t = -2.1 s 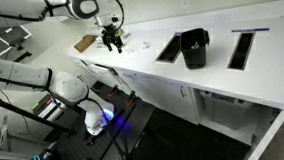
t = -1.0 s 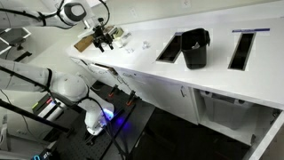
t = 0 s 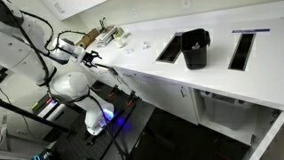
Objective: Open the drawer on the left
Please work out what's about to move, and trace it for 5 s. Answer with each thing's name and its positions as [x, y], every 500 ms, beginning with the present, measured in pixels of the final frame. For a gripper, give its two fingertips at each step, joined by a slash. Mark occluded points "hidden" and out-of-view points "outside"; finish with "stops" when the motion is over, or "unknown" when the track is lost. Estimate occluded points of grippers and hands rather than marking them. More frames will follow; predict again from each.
gripper: [101, 59]/[97, 67] [100, 58]/[95, 66] [92, 60]/[89, 67] [89, 67]/[87, 74] [90, 67]/[91, 74] [90, 67]/[91, 74] [91, 71]/[93, 78] [94, 71]/[97, 78] [98, 70]/[101, 76] stops

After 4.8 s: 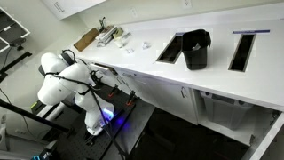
white-fronted wooden drawer: [106, 68] [106, 68] [106, 68] [105, 69] [103, 72] [100, 75] stops
gripper: [98, 71]/[102, 77] [100, 71]/[103, 75] [102, 72]/[102, 73] [101, 73]/[102, 74] [96, 78]/[97, 79] [91, 84]/[92, 84] [88, 87]/[89, 88] [84, 85]/[86, 89] [79, 85]/[80, 92] [80, 78]/[79, 85] [80, 77]/[79, 84]

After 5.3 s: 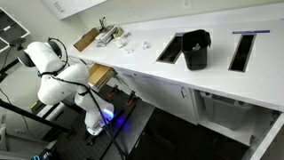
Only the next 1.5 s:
gripper: [75, 74]/[73, 81] [70, 68]/[66, 73] [72, 65]/[66, 71] [70, 64]/[64, 70]

